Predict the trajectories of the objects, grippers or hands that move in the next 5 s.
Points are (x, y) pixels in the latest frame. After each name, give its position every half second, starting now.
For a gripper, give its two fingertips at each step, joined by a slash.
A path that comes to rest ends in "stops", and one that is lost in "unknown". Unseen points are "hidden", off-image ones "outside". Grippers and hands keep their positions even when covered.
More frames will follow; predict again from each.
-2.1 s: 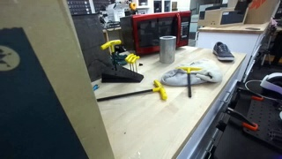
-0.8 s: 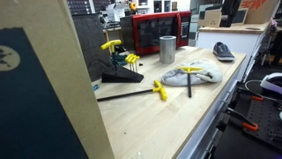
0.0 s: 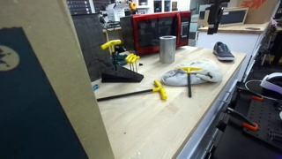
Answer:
gripper: (213, 33)/(210, 35) (206, 37)/(203, 39) (203, 39)/(199, 43) (203, 42)/(200, 48) (204, 43)/(201, 48) (204, 49)/(201, 54) (199, 54)/(197, 61) (199, 56)/(196, 65) (202, 59)/(198, 67) (198, 60)/(195, 68) (196, 64)/(194, 70)

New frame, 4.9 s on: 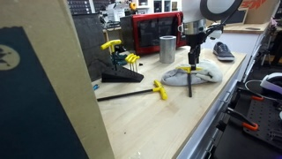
yellow T-handle hex key: (189, 78) (188, 75) (187, 73) (184, 60) (182, 48) (177, 34) (175, 21) (179, 12) (182, 13) (182, 18) (179, 22)
gripper: (196, 63)/(194, 70) (194, 68)/(193, 70) (194, 66)/(193, 68) (191, 52)/(190, 54) (188, 39)/(187, 41) (187, 27)/(185, 29) (186, 12)/(184, 15) (189, 4)/(186, 6) (194, 2)/(191, 5) (193, 8)/(191, 11) (189, 11)/(187, 15)

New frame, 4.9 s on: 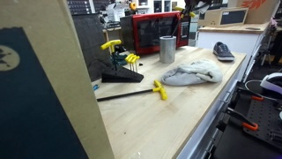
yellow T-handle hex key: (180, 21) (175, 25) (170, 27) (168, 34) (169, 39) (169, 41) stops
gripper: (190, 11)/(187, 14) (182, 14)/(180, 17) (175, 14)/(174, 18) (173, 21)/(172, 25) (174, 27)/(173, 31) (173, 28)/(172, 32) (174, 25)/(172, 37) (176, 28)/(175, 41) (182, 39)/(181, 47) (186, 29)/(184, 32) (184, 21)/(182, 22)

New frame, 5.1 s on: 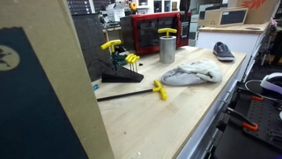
yellow T-handle hex key: (167, 41) (167, 41) (167, 41) (167, 41) (167, 41) (167, 41) (168, 41) (168, 41) (168, 40) (168, 38) (167, 33)
gripper: (184, 20)/(182, 21) (183, 20)/(181, 22) (179, 20)/(180, 23) (175, 16)/(178, 18) (168, 20)/(173, 21) (166, 24)/(170, 24) (166, 29)/(169, 29) (164, 33)/(166, 33) (165, 34)/(166, 33) (166, 30)/(167, 30) (164, 16)/(165, 17)

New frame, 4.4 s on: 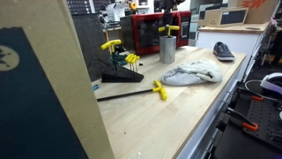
yellow T-handle hex key: (169, 38) (167, 34) (165, 29) (165, 33) (165, 39) (165, 42) stops
gripper: (166, 31)/(167, 31) (164, 18)/(165, 18) (161, 20)/(163, 20) (165, 32)/(166, 33) (167, 33)/(170, 34) (168, 26)/(173, 30) (168, 26)/(175, 30) (167, 26)/(173, 29) (165, 25)/(172, 28) (165, 29)/(172, 32) (166, 29)/(170, 32)

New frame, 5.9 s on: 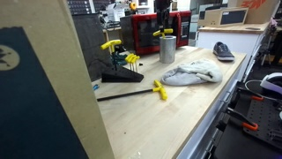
gripper: (167, 28)/(163, 32) (165, 32)/(158, 36) (165, 34)/(160, 38) (167, 33)/(162, 37) (166, 36)/(165, 37) (166, 36)/(165, 37) (167, 33)/(163, 37) (162, 36)/(160, 37) (161, 37)/(161, 38) (162, 34)/(159, 37) (162, 37)/(161, 38)

